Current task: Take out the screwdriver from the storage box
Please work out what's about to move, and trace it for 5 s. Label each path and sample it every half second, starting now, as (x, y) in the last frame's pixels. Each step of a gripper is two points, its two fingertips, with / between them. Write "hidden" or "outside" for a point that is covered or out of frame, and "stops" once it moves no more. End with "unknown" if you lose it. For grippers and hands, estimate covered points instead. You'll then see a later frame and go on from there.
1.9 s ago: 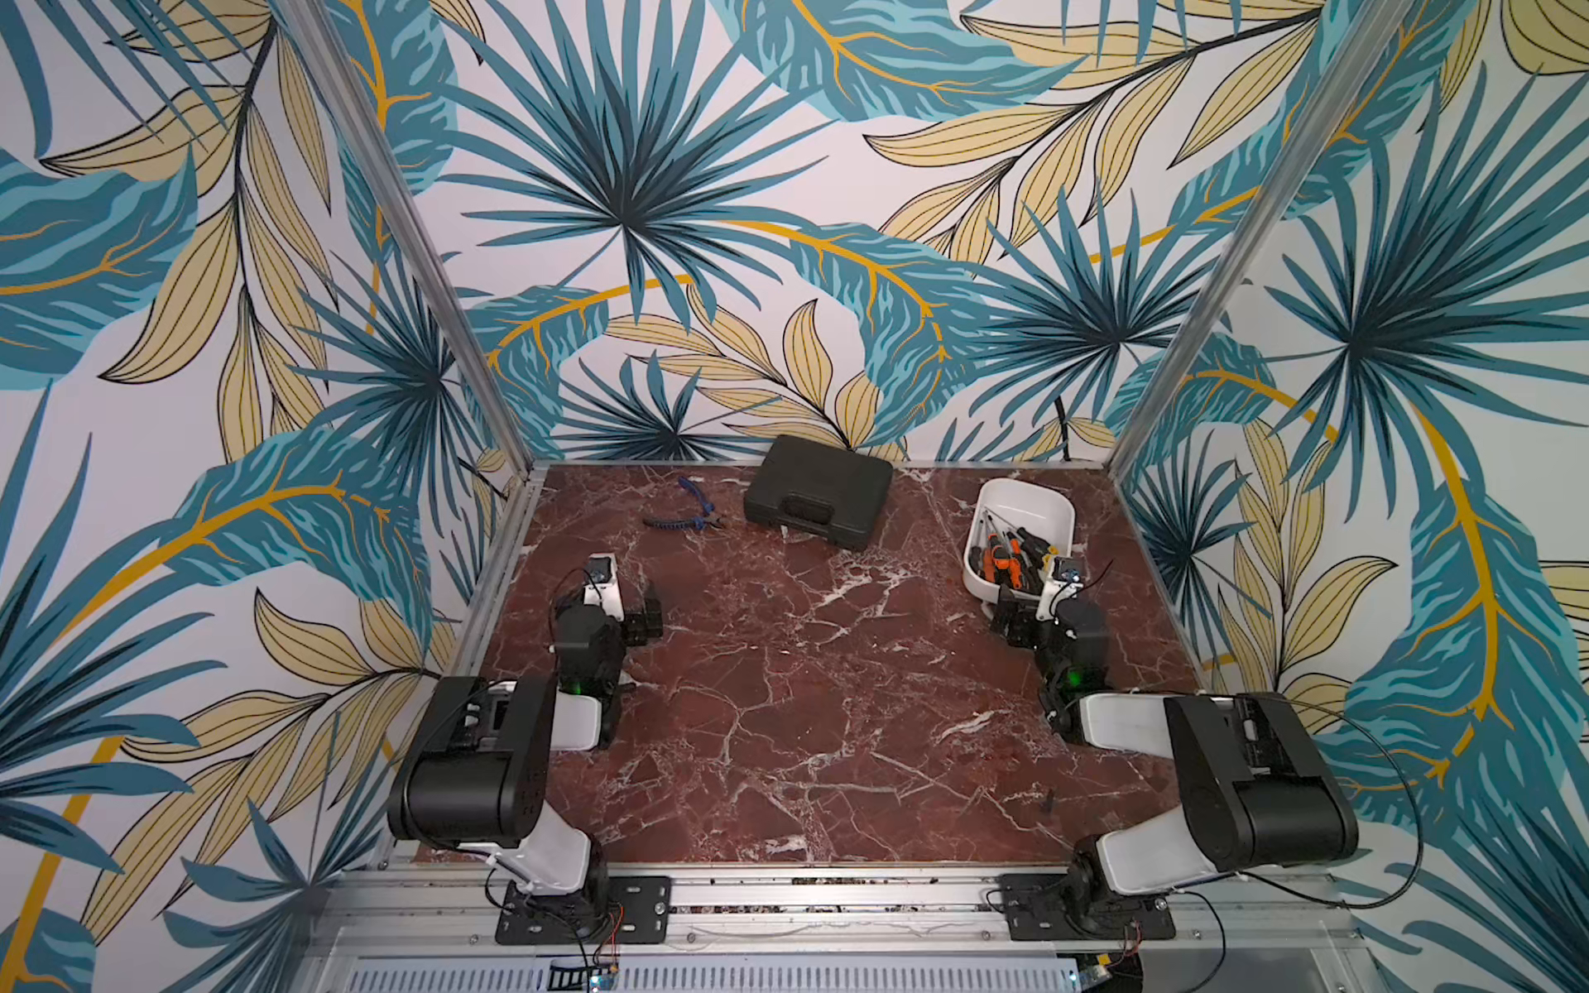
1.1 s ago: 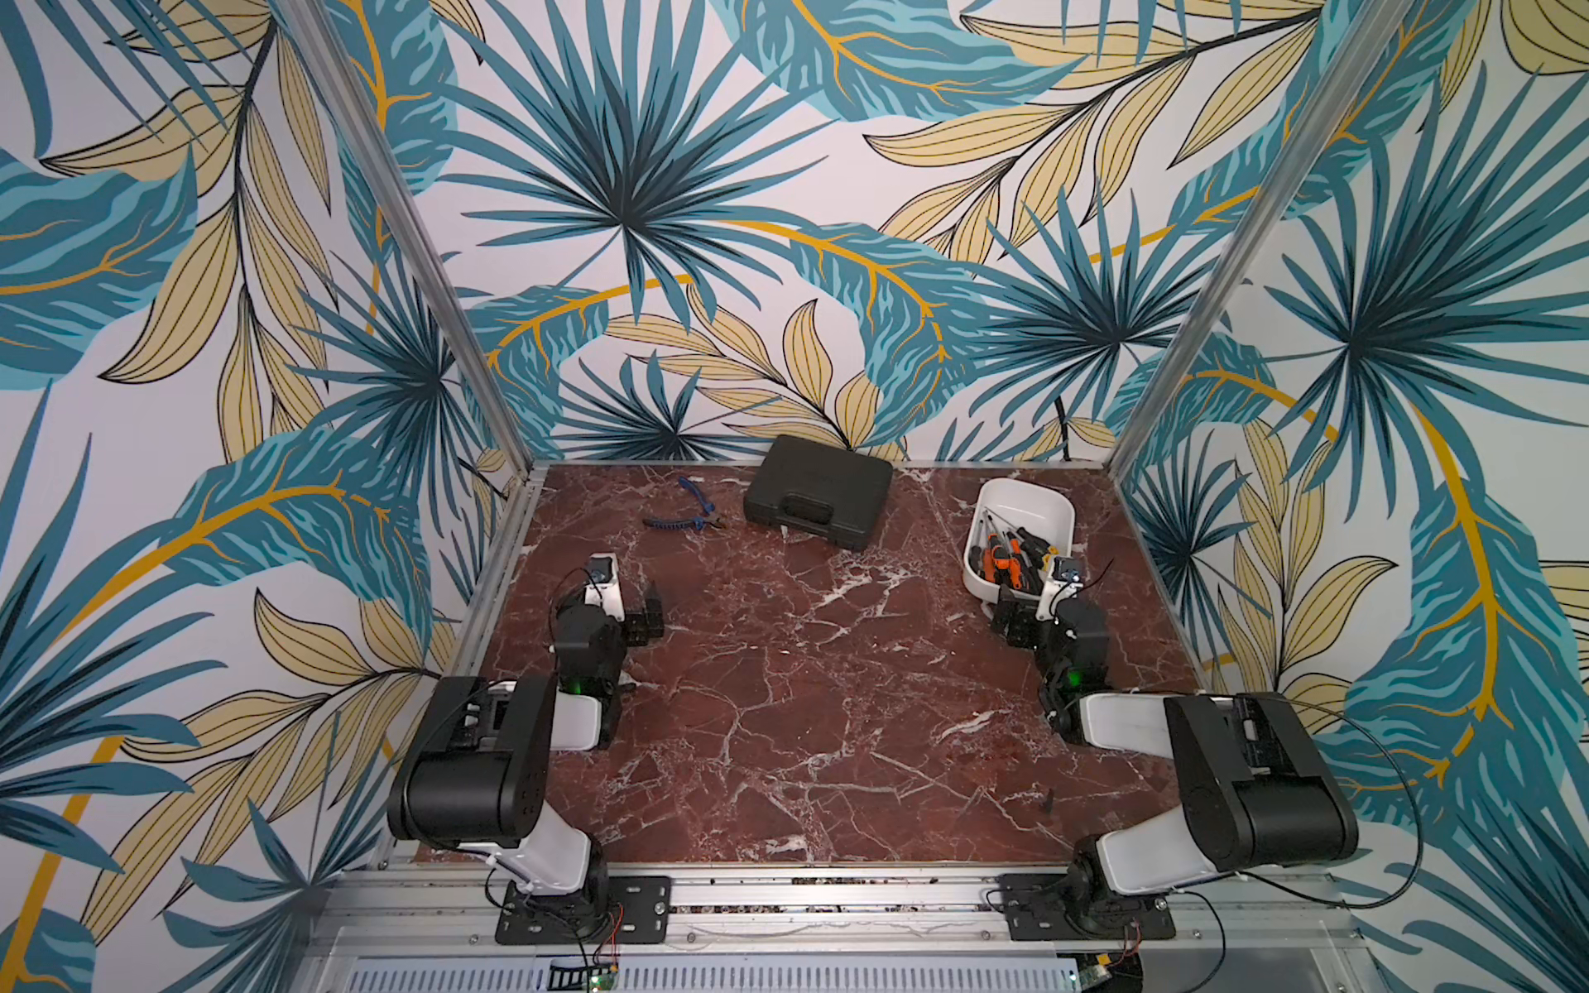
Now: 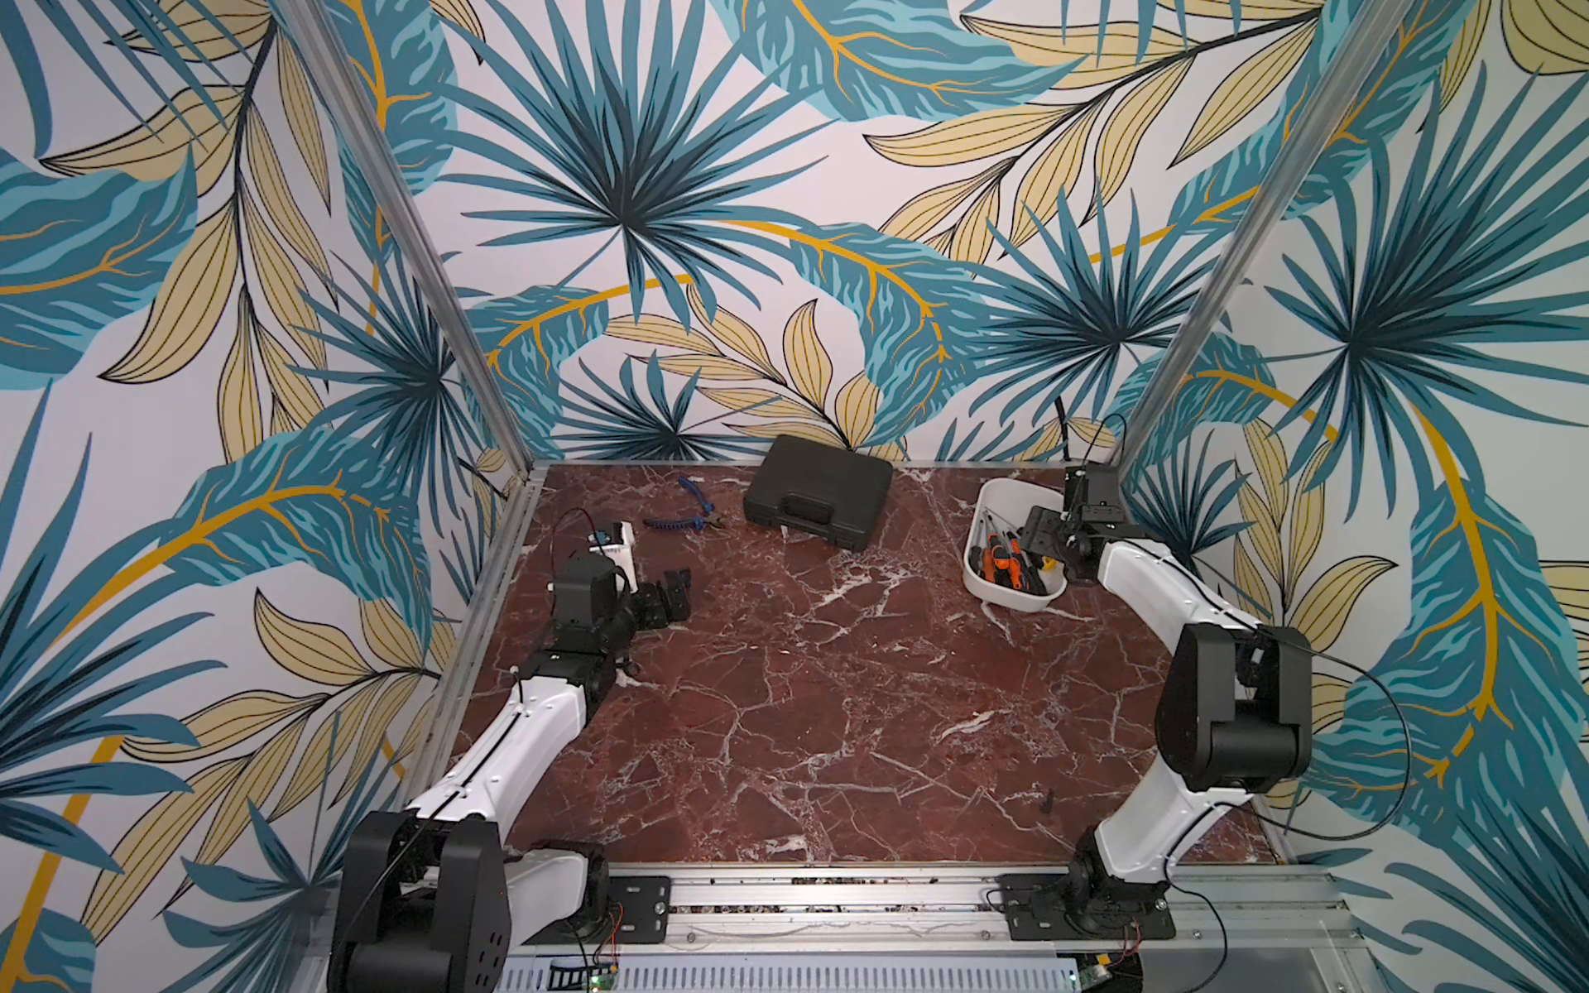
white storage box: (1018, 544) (999, 553) (980, 563) (929, 586) (835, 628) (801, 640) (799, 640) (794, 644) (782, 641) (776, 647) (773, 652)
slim black screwdriver: (1018, 556) (1001, 567) (984, 577) (936, 602) (849, 643) (814, 655) (812, 655) (807, 659) (796, 656) (791, 662) (788, 667)
orange and black screwdriver: (1008, 564) (991, 574) (974, 585) (926, 611) (837, 655) (804, 669) (802, 670) (795, 675) (784, 674) (777, 681) (772, 687)
left gripper: (685, 576)/(688, 611) (698, 600)/(698, 634) (710, 624)/(709, 657) (726, 639)/(723, 672) (755, 632)/(755, 666) (755, 610)/(755, 640) (759, 613)/(748, 636) (760, 620)/(740, 636) (746, 629)/(725, 642) (737, 651)/(717, 662) (733, 663)/(714, 673)
right gripper: (1030, 516)/(1023, 546) (1012, 537)/(1013, 565) (994, 558)/(1004, 584) (946, 587)/(963, 609) (860, 623)/(877, 643) (829, 642)/(846, 664) (836, 645)/(851, 665) (837, 640)/(850, 665) (839, 624)/(851, 653) (812, 638)/(829, 667) (789, 648)/(809, 675)

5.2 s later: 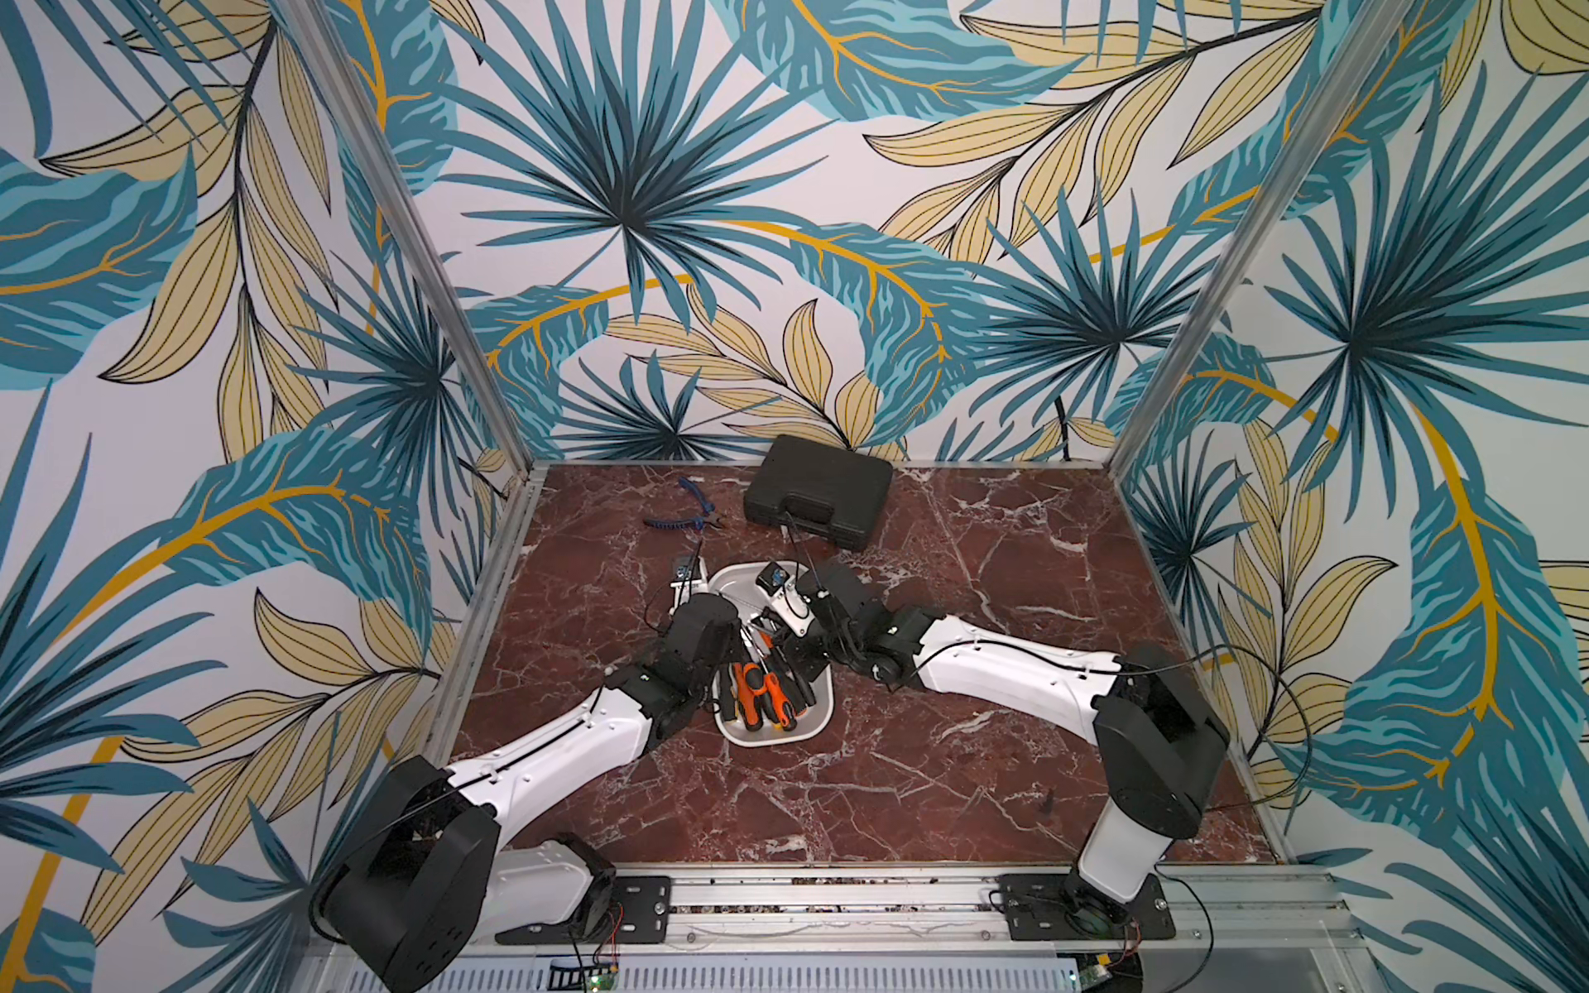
right gripper: (782, 650)/(802, 675) (777, 656)/(797, 680) (772, 658)/(794, 683) (772, 658)/(790, 678) (789, 653)/(802, 670) (830, 637)/(838, 651) (879, 626)/(888, 637) (885, 638)/(900, 642) (886, 631)/(901, 636) stops

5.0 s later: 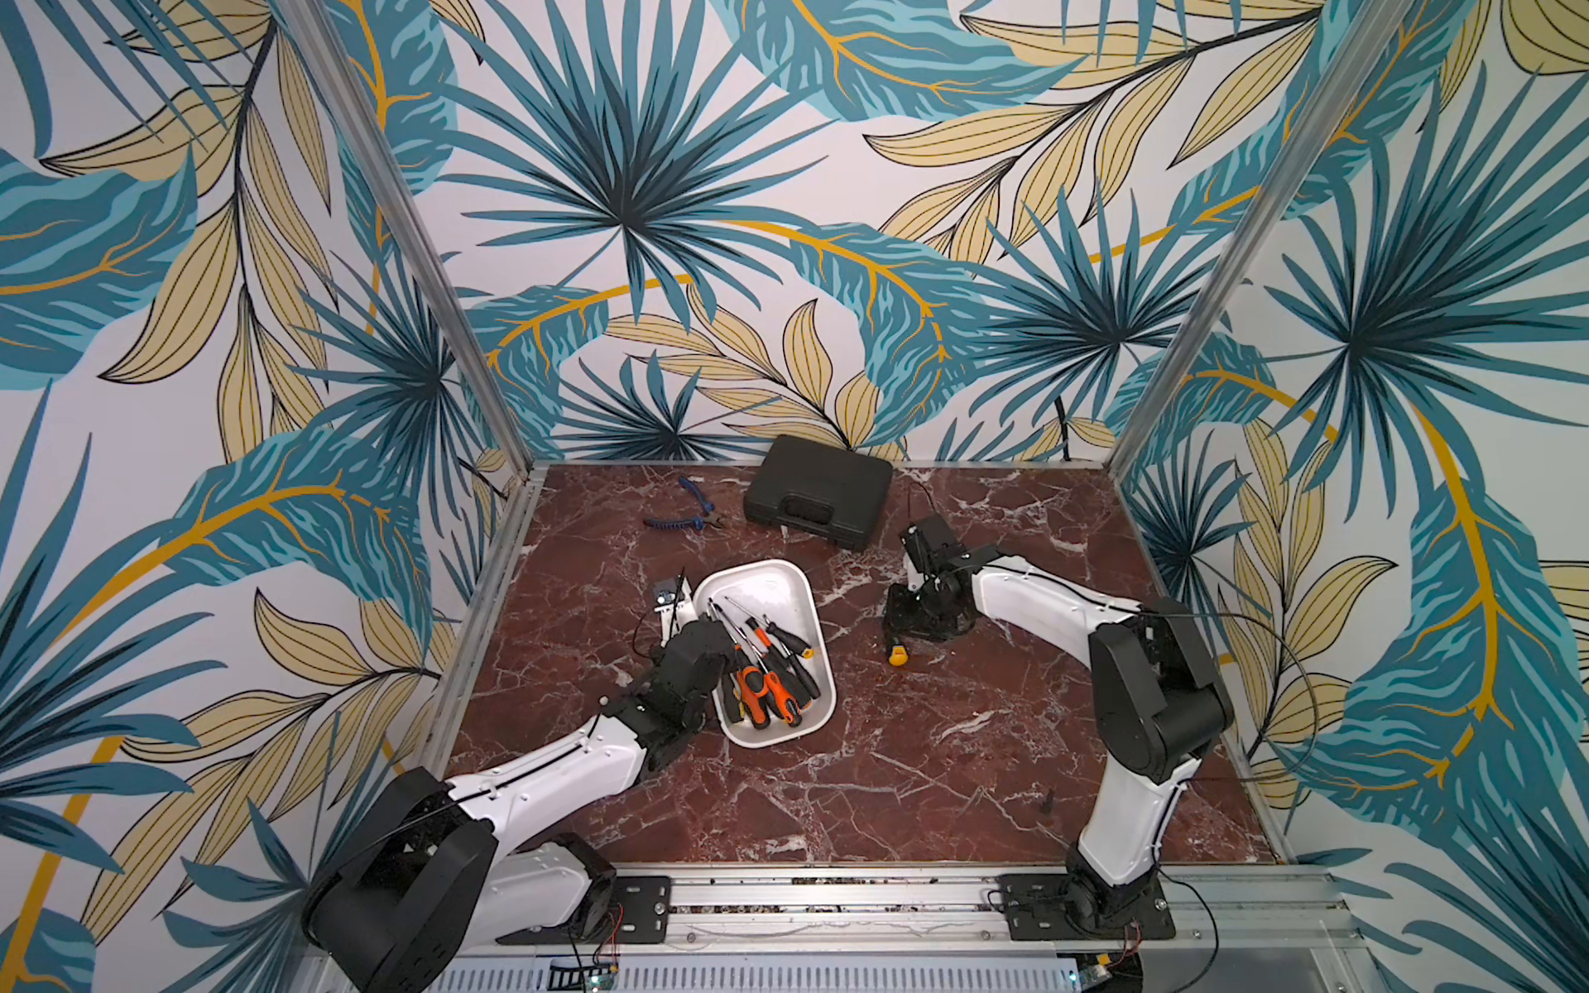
black screwdriver with yellow cap: (787, 636) (786, 636) (781, 640) (780, 641) (785, 643) (785, 645) (785, 645) (785, 645) (796, 645) (851, 641) (925, 611)
right gripper: (886, 623)/(909, 633) (838, 605)/(856, 628) (796, 618)/(815, 645) (785, 620)/(805, 648) (785, 622)/(805, 648) (770, 645)/(789, 664) (770, 641)/(787, 657) (773, 643)/(786, 653) (786, 640)/(799, 649) (839, 630)/(853, 635) (918, 593)/(930, 598)

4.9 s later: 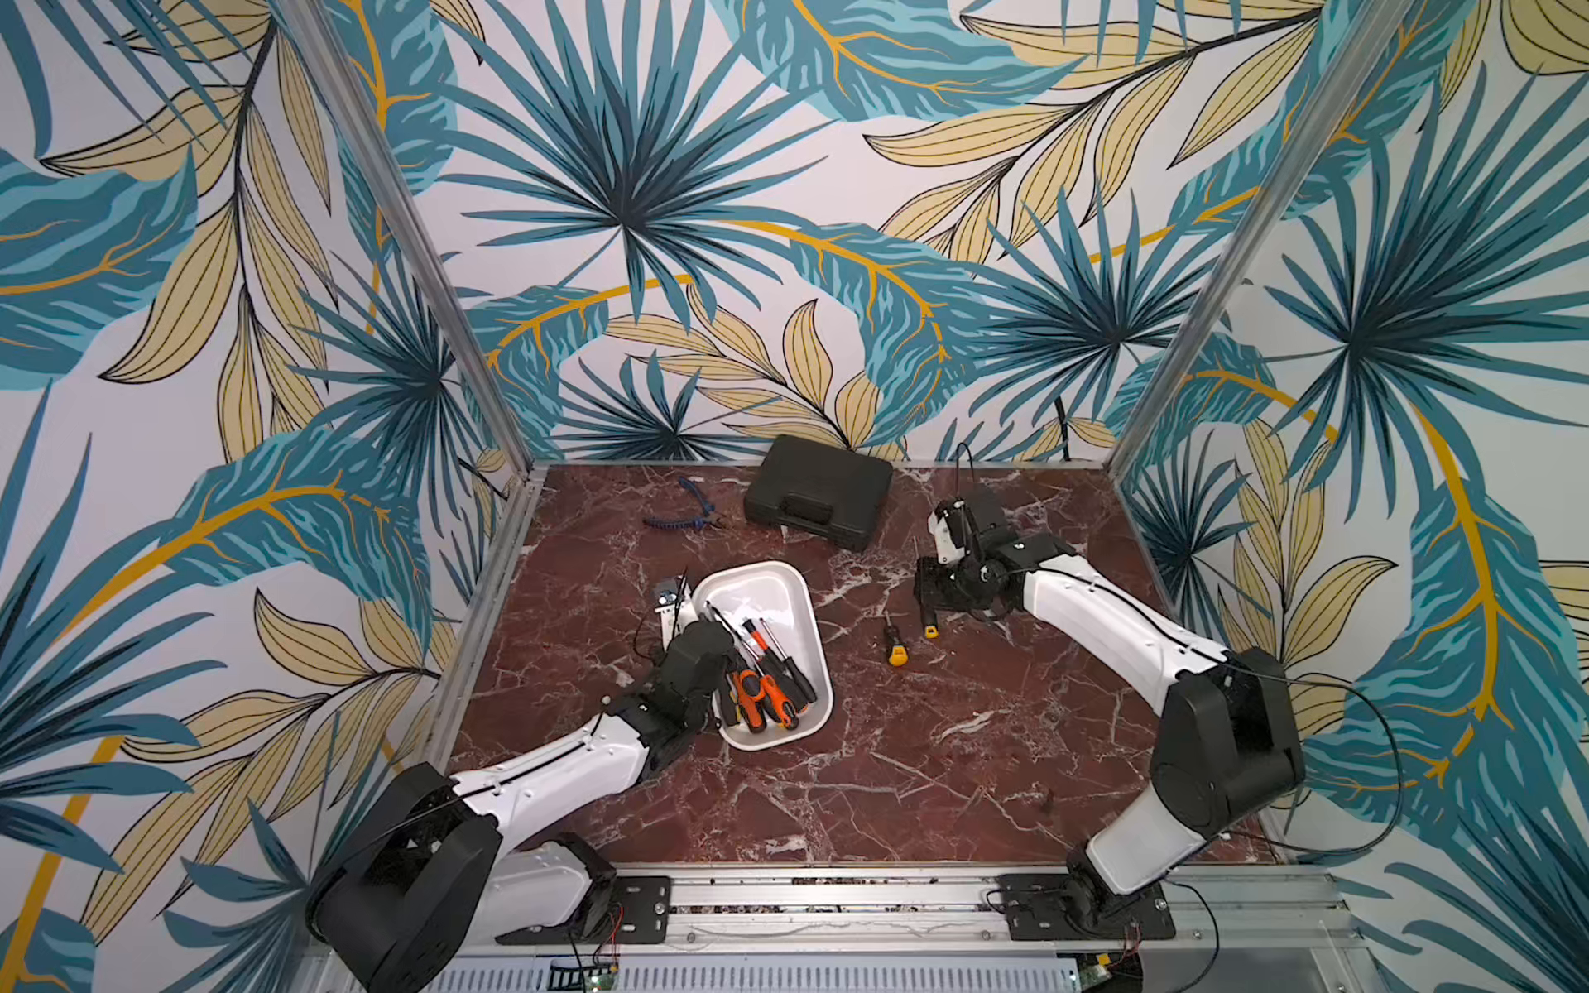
black screwdriver with yellow cap: (926, 608) (919, 629) (916, 642) (918, 645) (919, 645) (919, 645) hidden hidden hidden hidden hidden
right gripper: (919, 591)/(931, 596) (912, 610)/(926, 614) (907, 623)/(924, 625) (905, 621)/(927, 627) (911, 596)/(936, 606) (838, 624)/(862, 641) (799, 640)/(821, 659) (781, 648)/(803, 664) (770, 654)/(792, 668) stops

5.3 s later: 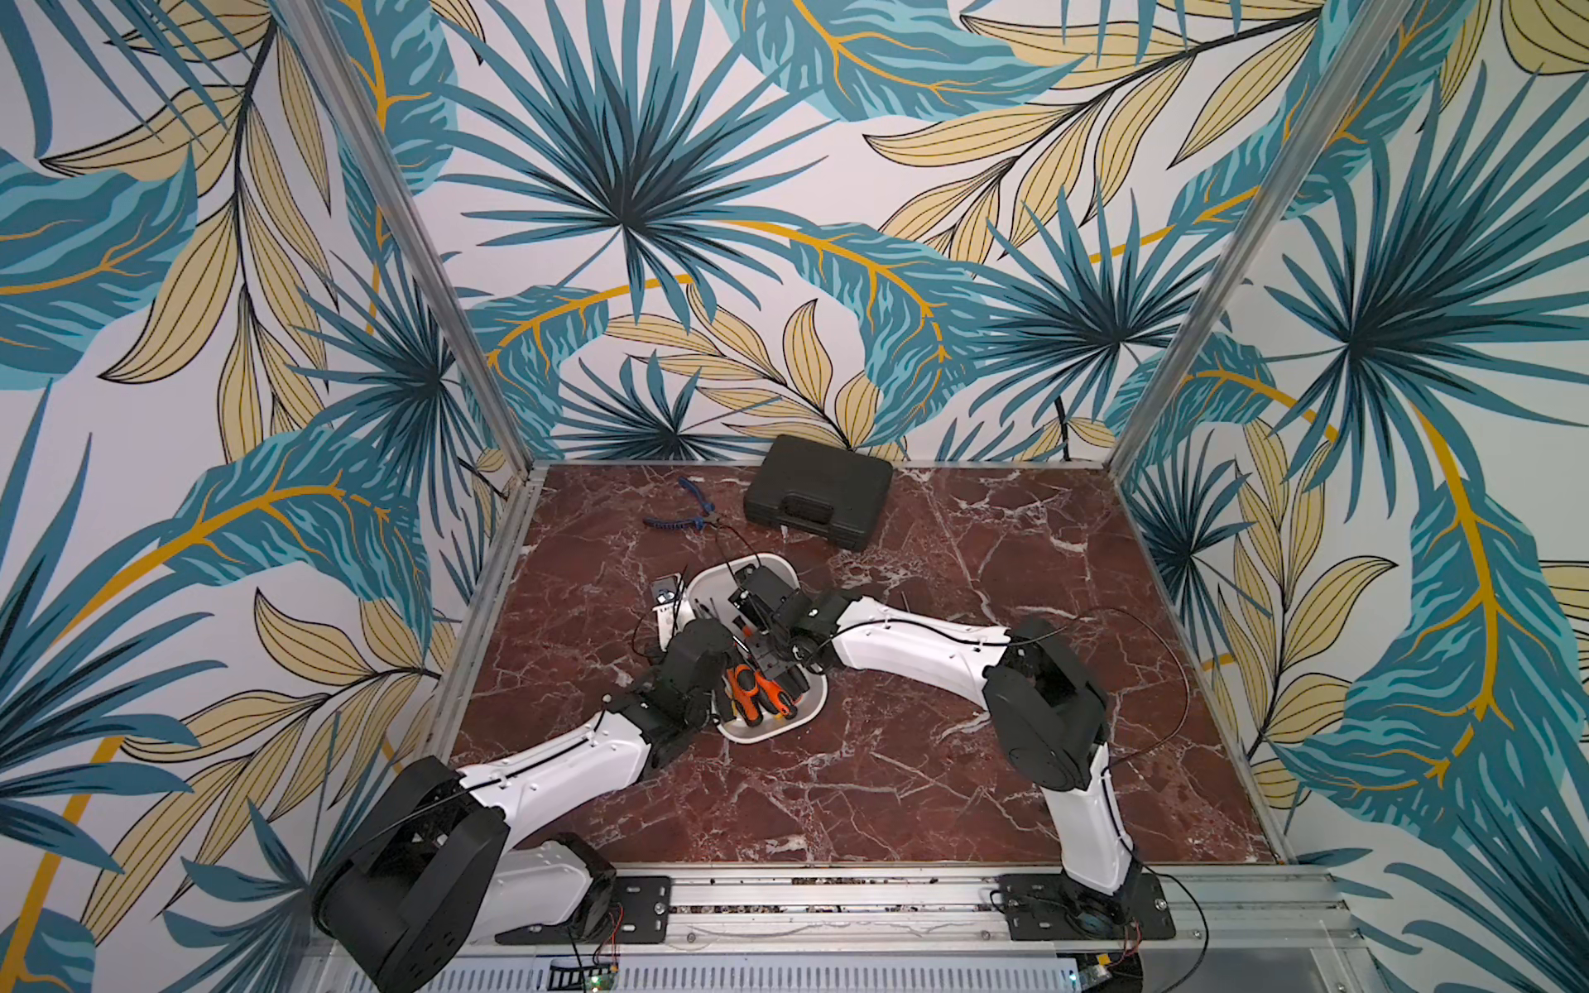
slim black screwdriver: (782, 658) (792, 653) (845, 628) (910, 622) (942, 631) (939, 632) (938, 633) (938, 633) (938, 633) hidden hidden
right gripper: (770, 653)/(785, 655) (780, 645)/(794, 648) (834, 614)/(849, 616) (900, 602)/(915, 603) (930, 608)/(945, 608) (927, 610)/(942, 610) (925, 611)/(944, 611) (925, 606)/(949, 609) (896, 594)/(917, 610) (823, 614)/(843, 639) (772, 640)/(792, 668)

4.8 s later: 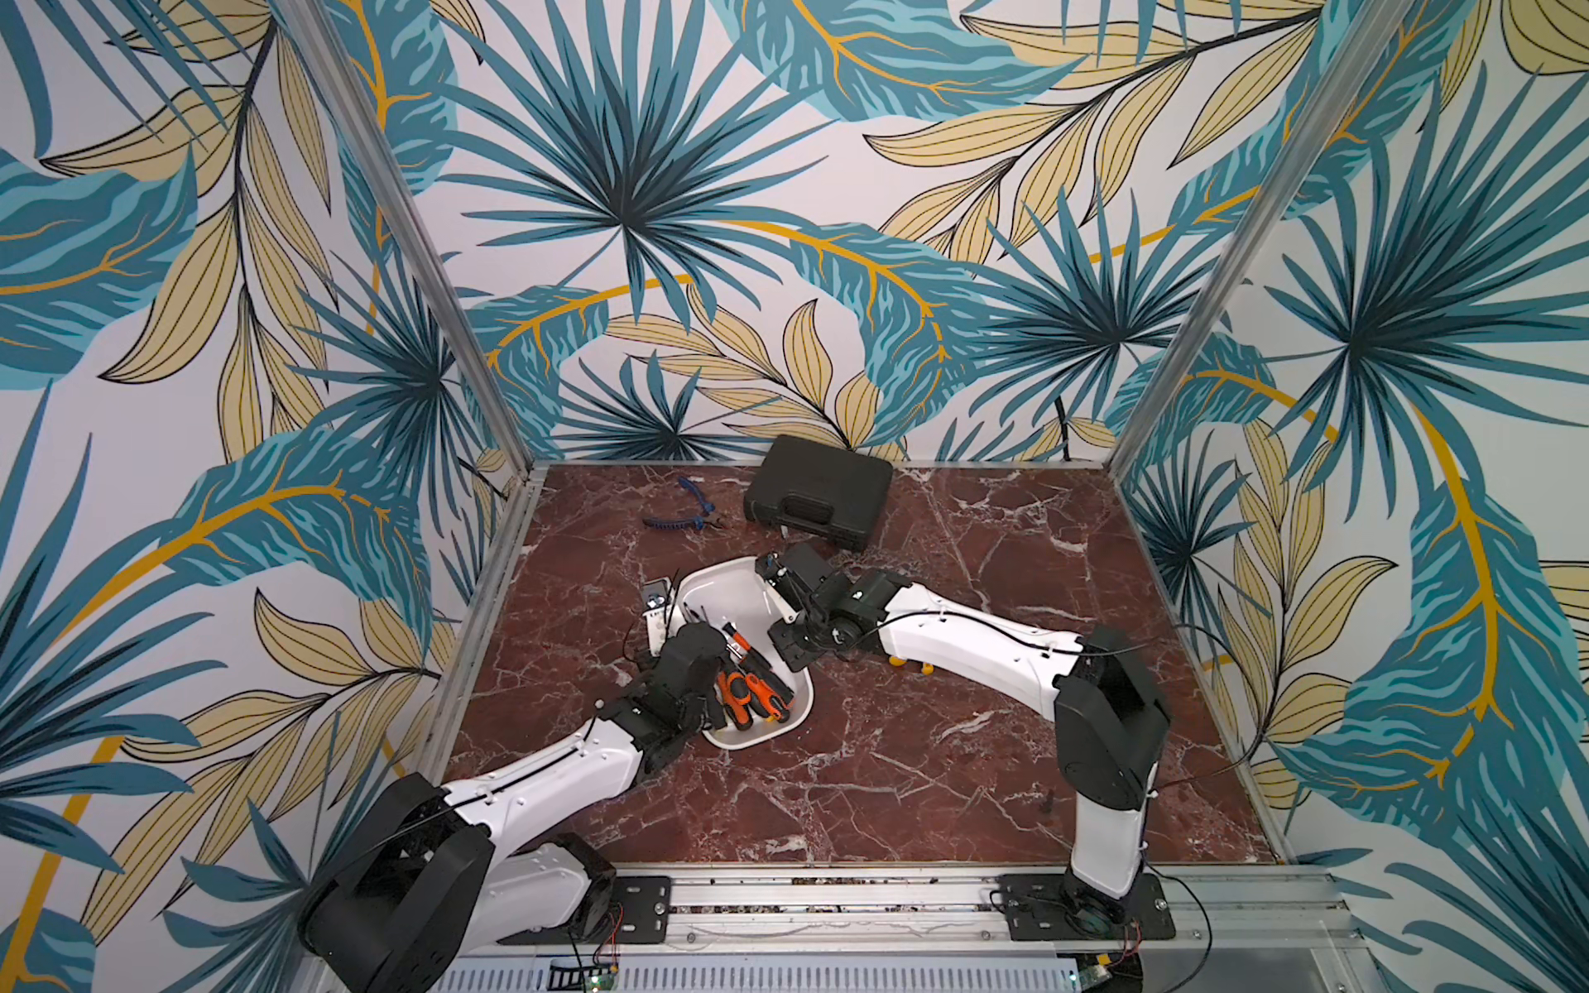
orange and black screwdriver: (757, 688) (757, 690) (761, 690) (765, 690) (765, 690) (764, 690) (763, 690) (766, 688) (801, 666) hidden hidden
right gripper: (772, 638)/(792, 665) (772, 644)/(792, 672) (774, 649)/(794, 677) (777, 653)/(797, 683) (769, 679)/(790, 703) (762, 701)/(784, 721) (762, 708)/(783, 726) (768, 712)/(784, 726) (801, 687)/(818, 699) (876, 655)/(892, 663) (940, 635)/(958, 640)

